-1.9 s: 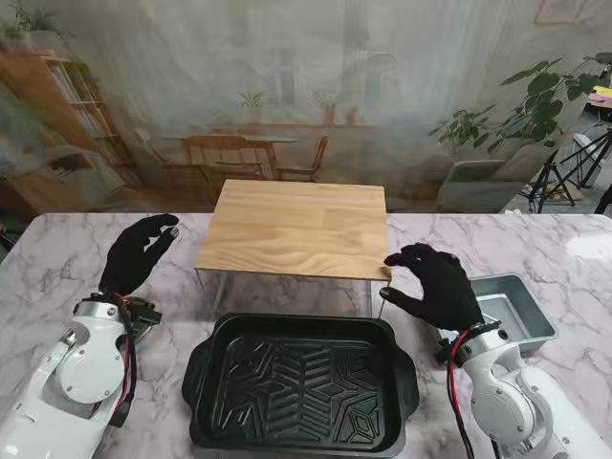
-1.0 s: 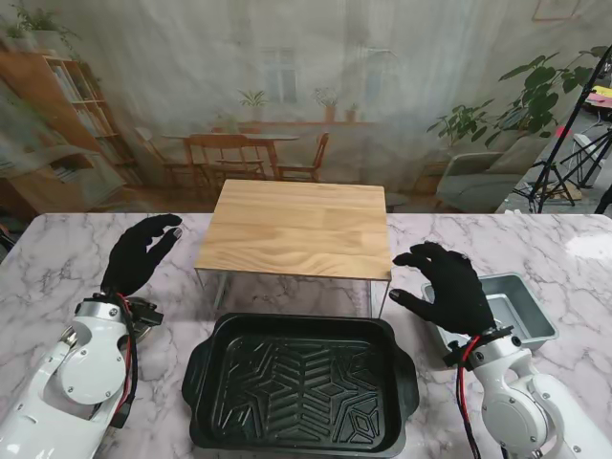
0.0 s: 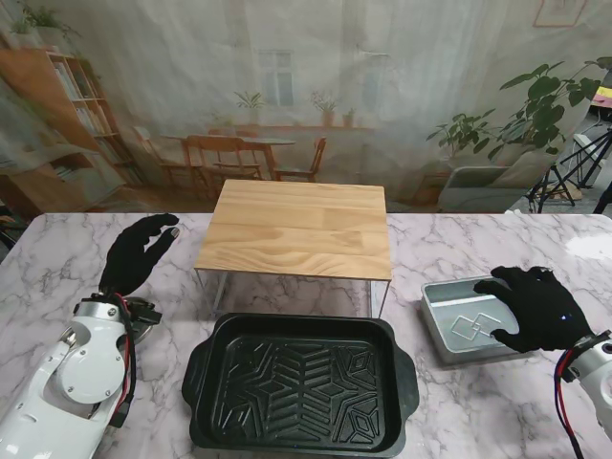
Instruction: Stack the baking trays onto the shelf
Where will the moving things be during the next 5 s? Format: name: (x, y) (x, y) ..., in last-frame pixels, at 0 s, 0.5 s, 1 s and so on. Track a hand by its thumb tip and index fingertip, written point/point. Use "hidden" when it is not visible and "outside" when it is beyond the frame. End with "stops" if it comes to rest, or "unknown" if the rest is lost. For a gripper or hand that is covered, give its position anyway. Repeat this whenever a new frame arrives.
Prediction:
silver rectangular baking pan: (488, 317) (488, 317) (488, 317) (488, 317) (485, 313) (483, 309) (485, 311) (487, 313) (488, 309) (481, 309) (465, 318)
right robot hand: (492, 334)/(475, 288) (484, 357)/(465, 316) (476, 365)/(457, 327) (479, 361)/(456, 335) (477, 353)/(458, 335) (475, 348)/(459, 333) (471, 347)/(457, 331) (469, 346)/(459, 329) (472, 341)/(467, 323) (471, 346)/(467, 329) (462, 361)/(459, 345)

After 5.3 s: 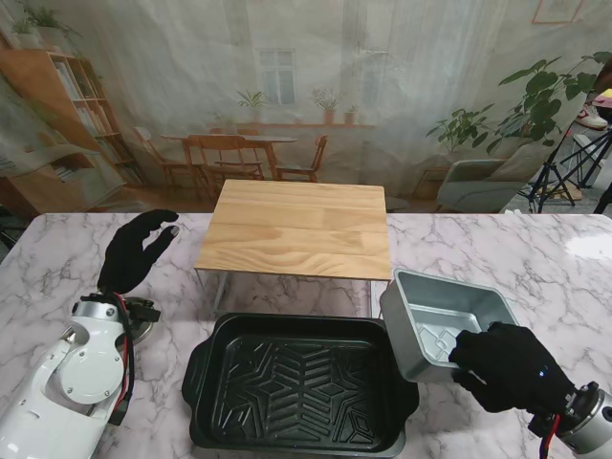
silver rectangular baking pan: (451, 329) (406, 352) (348, 368) (323, 379) (323, 385) (326, 374) (323, 367) stops
right robot hand: (454, 374)/(451, 359) (422, 394)/(416, 377) (374, 406)/(364, 385) (338, 413)/(324, 386) (324, 411)/(310, 387) (315, 401)/(303, 382) (309, 401)/(297, 384) (305, 404)/(295, 388) (304, 394)/(301, 380) (327, 371)/(323, 351) (388, 342)/(388, 318)

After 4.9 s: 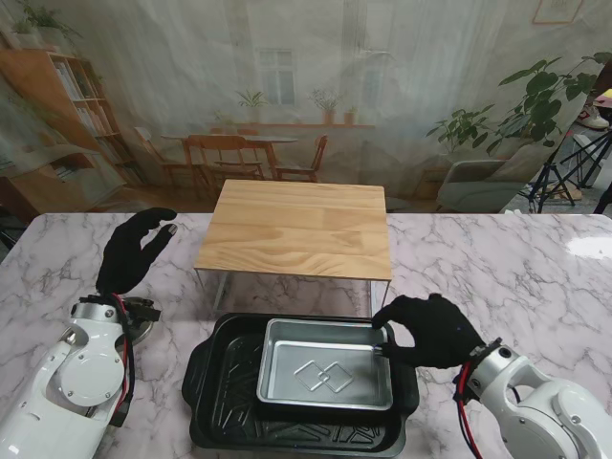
left robot hand: (175, 228)/(176, 214) (175, 228)/(176, 216) (169, 232)/(169, 220) (153, 247)/(149, 230) (135, 279)/(118, 247) (122, 302)/(102, 275) (117, 312)/(102, 291) (114, 321)/(101, 299) (110, 323)/(101, 302) (105, 323)/(100, 302) (101, 319)/(96, 298)
right robot hand: (376, 350)/(374, 324) (419, 316)/(422, 296) (421, 299)/(423, 281) (415, 299)/(418, 282) stops

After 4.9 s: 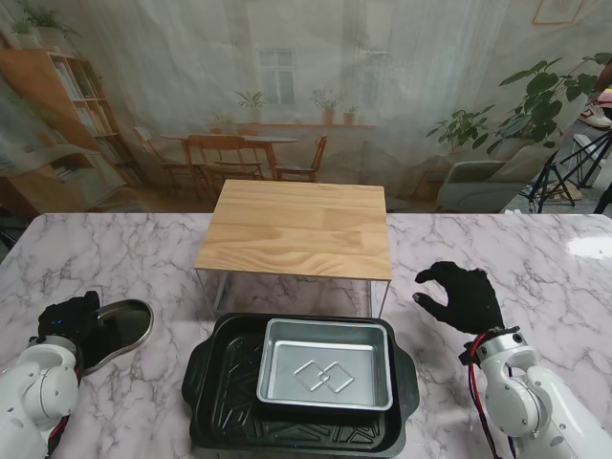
kidney-shaped steel tray: (104, 336) (107, 328) (114, 323) (114, 324) (116, 319) (111, 296) (114, 253) (146, 213) (209, 220) (252, 240) (287, 269)
left robot hand: (101, 320)/(97, 299) (99, 310)/(95, 292) (102, 308)/(99, 291) (99, 308)/(103, 294) (102, 303)/(103, 292) (99, 280)/(98, 270) (107, 232)/(106, 221) (141, 187)/(143, 176) (211, 192)/(216, 182) (258, 210)/(265, 201) (295, 237)/(302, 228)
right robot hand: (414, 296)/(416, 279) (414, 295)/(416, 278) (414, 294)/(416, 277) (414, 293)/(416, 277) (415, 292)/(416, 277) (415, 291)/(417, 276) (417, 290)/(419, 274) (418, 289)/(420, 273) (421, 288)/(423, 272) stops

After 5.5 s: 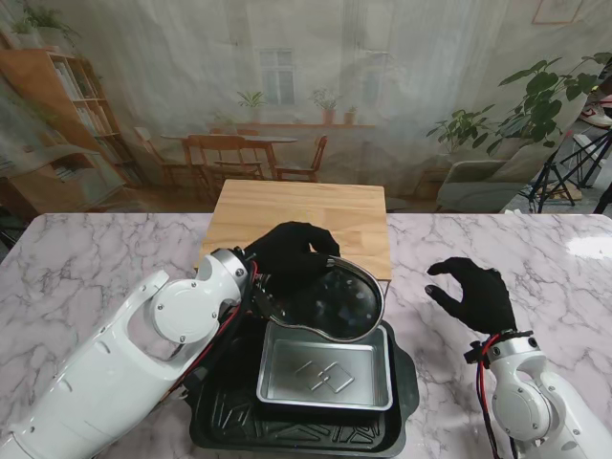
kidney-shaped steel tray: (320, 297) (323, 322) (329, 343) (330, 351) (328, 352) (326, 354) (324, 357) (322, 361) (324, 373) stops
left robot hand: (331, 262)/(338, 253) (333, 284)/(339, 276) (337, 306)/(345, 298) (337, 318)/(344, 309) (336, 322)/(343, 312) (335, 324)/(342, 313) (336, 326)/(343, 313) (338, 329)/(344, 312) (327, 322)/(335, 304) (309, 304)/(319, 281) (248, 267)/(253, 234)

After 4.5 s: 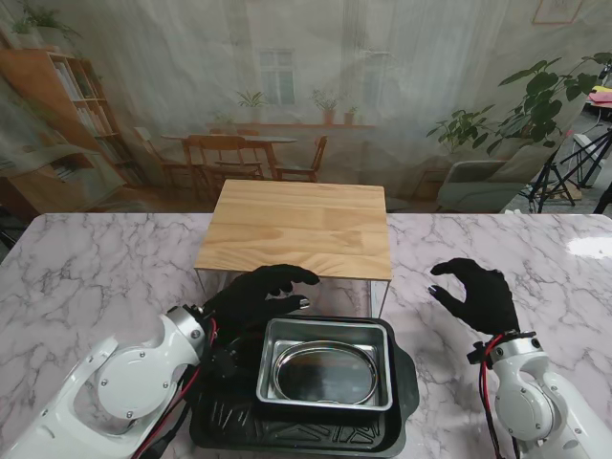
left robot hand: (308, 303)/(318, 280) (245, 265)/(250, 232) (198, 286)/(184, 243) (196, 323)/(176, 286) (225, 340)/(205, 299) (237, 349)/(216, 310) (234, 355)/(219, 313) (228, 358)/(216, 315) stops
right robot hand: (430, 288)/(432, 272) (431, 289)/(433, 272) (424, 295)/(436, 263) (419, 311)/(438, 275) (425, 325)/(440, 282) (423, 333)/(434, 290) (423, 336)/(434, 295) (417, 348)/(425, 303) (399, 365)/(409, 321) (389, 367)/(398, 330) (387, 367)/(392, 331)

